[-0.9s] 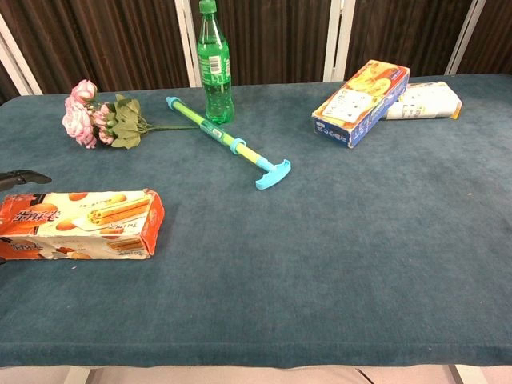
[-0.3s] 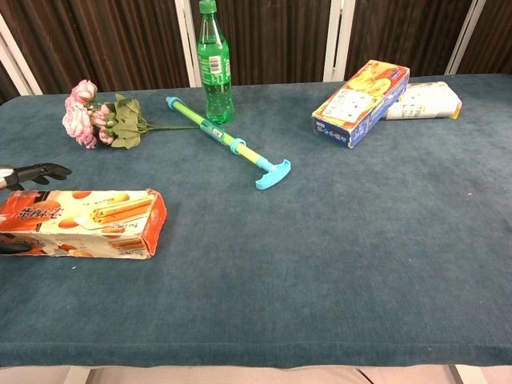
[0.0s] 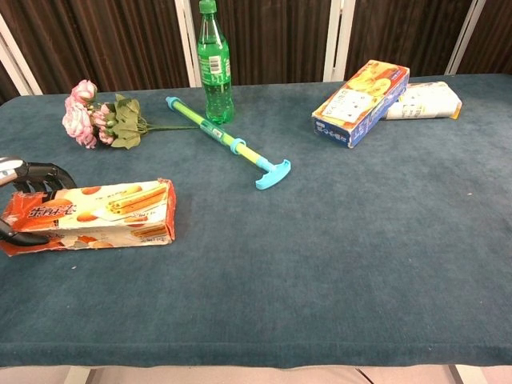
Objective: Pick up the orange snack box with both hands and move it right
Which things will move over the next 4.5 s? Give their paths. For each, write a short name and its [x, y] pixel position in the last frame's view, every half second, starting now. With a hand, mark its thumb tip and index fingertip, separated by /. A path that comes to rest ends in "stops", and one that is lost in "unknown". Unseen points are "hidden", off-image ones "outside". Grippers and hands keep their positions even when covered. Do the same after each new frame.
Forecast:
orange snack box: [89, 217] [118, 175] [148, 169] [153, 159] [152, 156] [150, 160] [148, 137] [209, 122] [326, 164] [380, 193]
left robot hand: [49, 240]/[77, 190] [75, 207]/[102, 150] [105, 196]/[130, 142] [111, 186]/[133, 130] [109, 184]/[132, 127] [108, 186]/[133, 128] [96, 180]/[123, 91] [19, 154]/[41, 63] outside outside
right robot hand: outside outside [347, 84]/[294, 2] [243, 147]/[207, 72] [209, 174]/[182, 103] [214, 180]/[192, 119] [214, 155]/[196, 96] [275, 142]/[254, 80] [384, 185]/[358, 129] [454, 213]/[416, 146]

